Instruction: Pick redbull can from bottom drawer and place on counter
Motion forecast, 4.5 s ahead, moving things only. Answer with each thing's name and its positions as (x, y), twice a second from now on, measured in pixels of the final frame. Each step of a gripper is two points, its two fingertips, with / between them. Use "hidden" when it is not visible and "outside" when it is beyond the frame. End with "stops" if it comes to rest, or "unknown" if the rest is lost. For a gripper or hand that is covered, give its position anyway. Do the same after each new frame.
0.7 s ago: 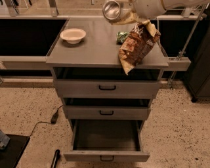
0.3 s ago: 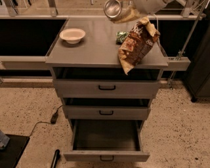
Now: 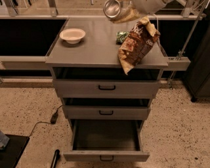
silver Red Bull can: (113, 11) (106, 20) (96, 28) (86, 37) (83, 38) (84, 36) (89, 33) (92, 31) (93, 32) (94, 33)
robot gripper: (112, 21)/(109, 3) (106, 29)/(102, 12) (97, 36)/(92, 22) (88, 43)/(82, 30) (85, 44)/(78, 32) (86, 42)/(80, 30) (91, 39)/(85, 28) (94, 36)/(88, 25) (95, 37)/(89, 26) (96, 39)/(89, 27)

